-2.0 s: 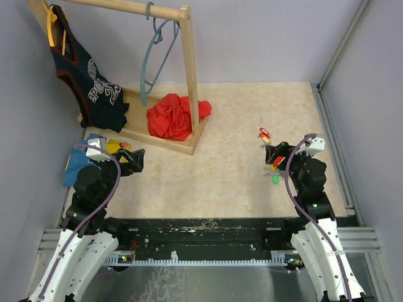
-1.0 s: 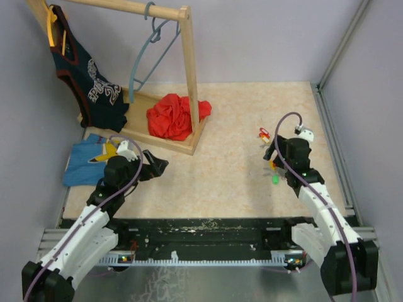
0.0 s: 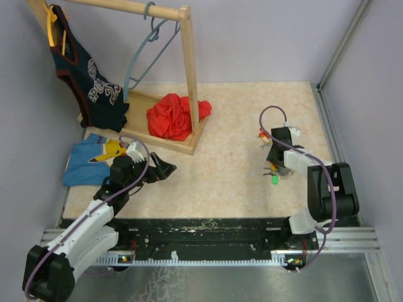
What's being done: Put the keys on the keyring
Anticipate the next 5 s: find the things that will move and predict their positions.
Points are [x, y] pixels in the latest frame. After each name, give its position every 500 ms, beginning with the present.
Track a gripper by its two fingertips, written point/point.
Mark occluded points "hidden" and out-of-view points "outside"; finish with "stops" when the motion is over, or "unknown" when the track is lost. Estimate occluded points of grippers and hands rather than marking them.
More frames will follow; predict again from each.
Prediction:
metal keyring with red handle: [281, 167] [257, 167] [230, 162] [214, 164] [208, 165] [205, 160] [200, 155] [199, 156] [199, 158] stops
robot's left gripper: [162, 169]/[175, 166] [173, 175]/[185, 172] [186, 170]/[196, 166] [198, 168]/[206, 164] [205, 168]/[207, 167] [202, 163]/[202, 163] [196, 157]/[196, 157] [193, 158]/[193, 158] [194, 162]/[194, 162] stops
robot's right gripper: [273, 160]/[279, 162] [251, 166]/[255, 167] [222, 171]/[226, 170] [207, 173]/[210, 172] [203, 176]/[206, 174] [204, 171]/[214, 165] [213, 180]/[221, 171] [214, 181]/[217, 175] [210, 179]/[212, 176] stops

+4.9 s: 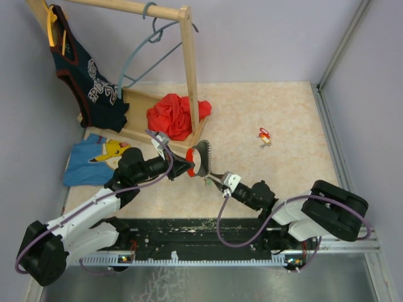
metal keyring with red handle: [200, 160] [199, 160] [198, 159] [198, 160] [198, 160] [198, 160] [198, 159] [194, 160] [193, 166] [197, 171] [197, 172]
robot's left gripper: [194, 164]/[194, 164] [194, 164]/[194, 164] [193, 163]/[193, 163] [193, 164]/[193, 164] [193, 163]/[193, 163] [193, 164]/[193, 164] [193, 164]/[193, 164] [190, 163]/[190, 163] [184, 170]/[190, 170] [175, 170]/[185, 174] [185, 165]/[192, 175]

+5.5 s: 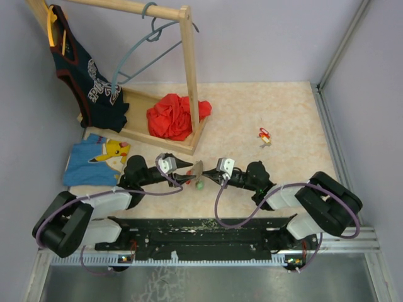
metal keyring with red handle: [196, 173] [196, 174] [196, 174] [195, 174] [194, 173] [193, 174] [193, 174] [196, 176] [199, 179] stops
robot's left gripper: [193, 165]/[196, 175] [197, 170]/[198, 174] [199, 173]/[199, 174] [198, 172]/[198, 172] [199, 170]/[199, 170] [199, 173]/[199, 173] [199, 173]/[199, 173] [194, 167]/[195, 171] [194, 167]/[195, 172] [196, 170]/[196, 175] [197, 172]/[197, 175]

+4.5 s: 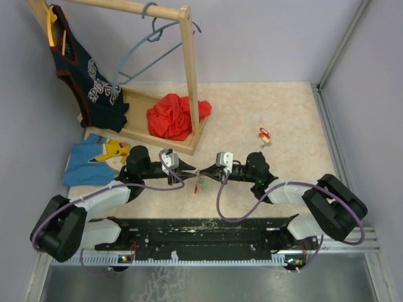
metal keyring with red handle: [199, 181] [198, 181] [198, 181] [198, 181] [198, 179] [196, 175] stops
key with yellow tag: [265, 142] [265, 142] [265, 142] [265, 142] [265, 142] [265, 142] hidden [265, 142] [265, 143] [262, 147] [251, 153]
robot's left gripper: [196, 170]/[197, 175] [197, 172]/[197, 175] [197, 174]/[197, 175] [196, 173]/[196, 173] [194, 169]/[194, 169] [192, 165]/[192, 165] stops
robot's right gripper: [200, 172]/[200, 171] [199, 173]/[199, 172] [199, 173]/[199, 172] [199, 173]/[200, 167] [208, 168]/[221, 151] [225, 154]/[245, 146] [257, 138]/[273, 139] [268, 142]/[276, 143] [266, 143]/[271, 143] [263, 147]/[264, 147] [246, 150]/[246, 150]

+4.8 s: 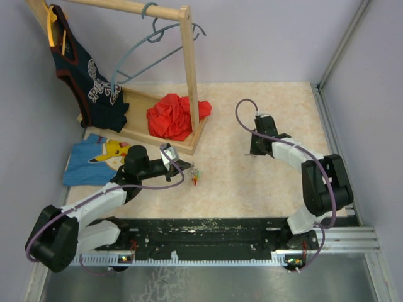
key with yellow tag: [251, 153] hidden hidden hidden hidden hidden hidden [222, 160] [218, 172] stops
robot's right gripper: [253, 151]/[253, 151] [247, 153]/[249, 153] [248, 156]/[253, 155] [252, 156]/[256, 154] [254, 153]/[255, 153] [244, 148]/[245, 148] [228, 158]/[229, 158] [221, 155]/[221, 155] [224, 172]/[224, 172] [224, 178]/[228, 175] [222, 172]/[227, 170]

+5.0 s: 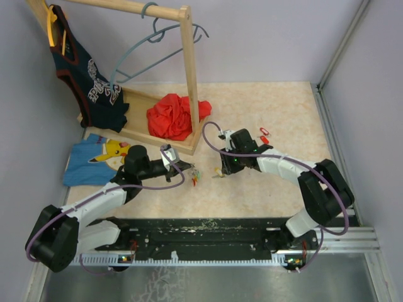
robot's right gripper: [222, 172]/[227, 170] [224, 176]/[227, 174] [224, 177]/[227, 175] [224, 177]/[226, 176] [222, 175]/[224, 174] [222, 175]/[224, 175] [223, 176]/[225, 175] [223, 177]/[225, 176] [225, 177]/[225, 177] [224, 168]/[224, 167] [212, 165]/[212, 165]

